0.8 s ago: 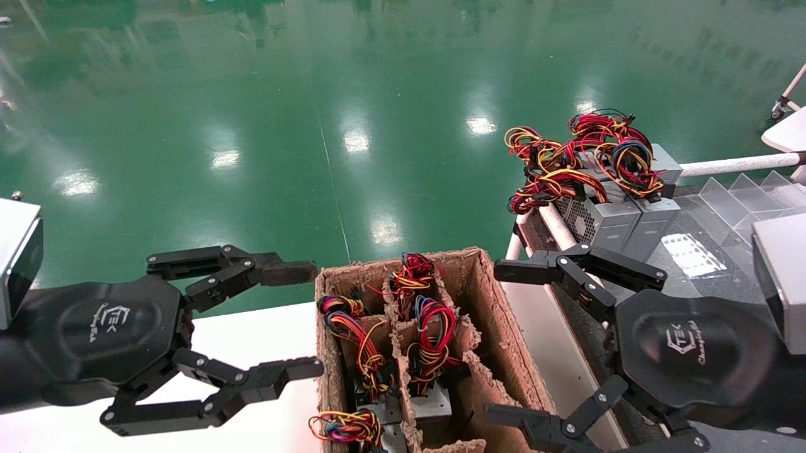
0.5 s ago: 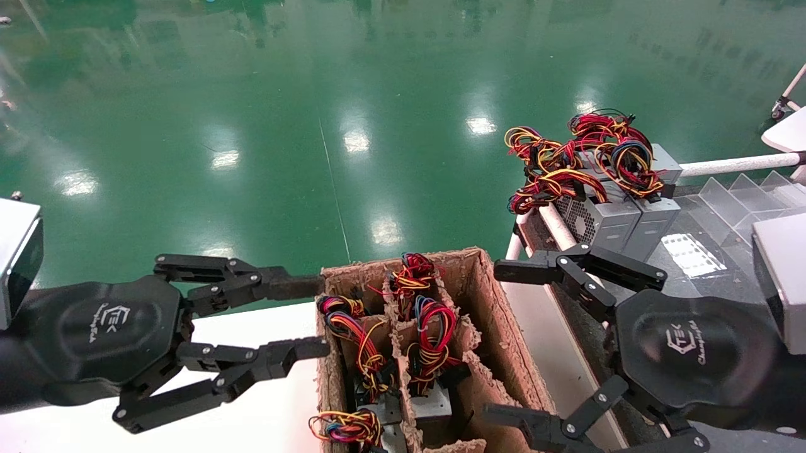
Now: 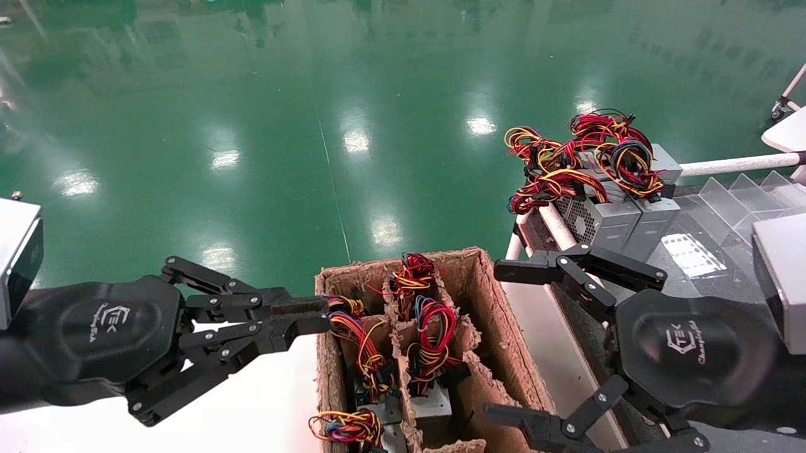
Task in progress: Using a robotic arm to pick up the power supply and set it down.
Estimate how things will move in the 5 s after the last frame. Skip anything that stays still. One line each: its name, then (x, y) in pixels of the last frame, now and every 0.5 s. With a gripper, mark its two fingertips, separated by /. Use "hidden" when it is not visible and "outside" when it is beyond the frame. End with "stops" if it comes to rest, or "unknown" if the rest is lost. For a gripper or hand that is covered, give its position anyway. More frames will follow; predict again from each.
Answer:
grey power supply with coloured cables: (373, 437) (373, 437) (373, 437) (373, 437) (373, 437) (372, 436) (370, 433) (370, 427) (370, 422) (397, 363) (472, 309)
robot's left gripper: (329, 327)/(328, 302) (330, 318)/(329, 310) (328, 330)/(328, 299) (319, 360)/(319, 275) (306, 384)/(307, 260) (302, 390)/(304, 257) stops
robot's right gripper: (486, 410)/(493, 297) (484, 413)/(491, 301) (467, 429)/(475, 322) outside/(419, 382) outside/(369, 417) outside/(358, 410) outside/(349, 420) (346, 430)/(349, 419) (348, 396)/(350, 387) (378, 315)/(380, 305) (497, 190)/(501, 182)

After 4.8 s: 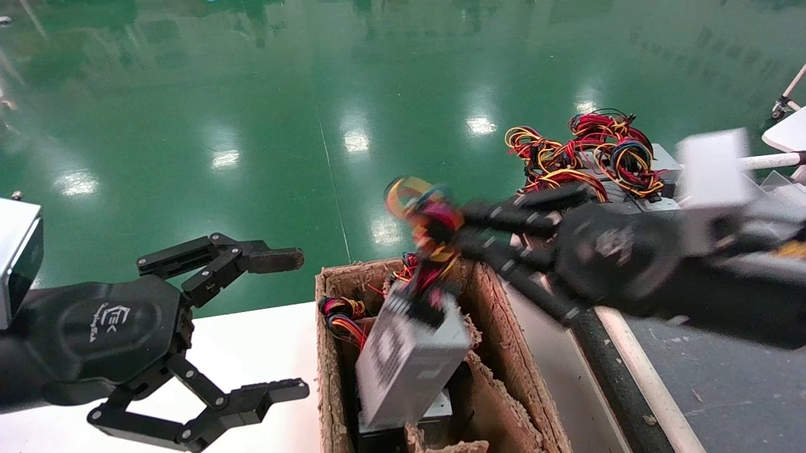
grey power supply with coloured cables: (413, 327) (561, 282) (682, 244) (692, 235) (702, 226) (705, 217) (697, 211) (689, 205) (683, 205) stops
robot's right gripper: (436, 240)/(439, 231) (599, 149)/(603, 141) (736, 161)/(741, 155) (763, 158)/(769, 153) (752, 138)/(757, 134) (722, 124)/(728, 120) (697, 126)/(702, 122) (697, 125)/(702, 121) (680, 121)/(685, 117) (678, 124)/(688, 117) (674, 116)/(700, 98)

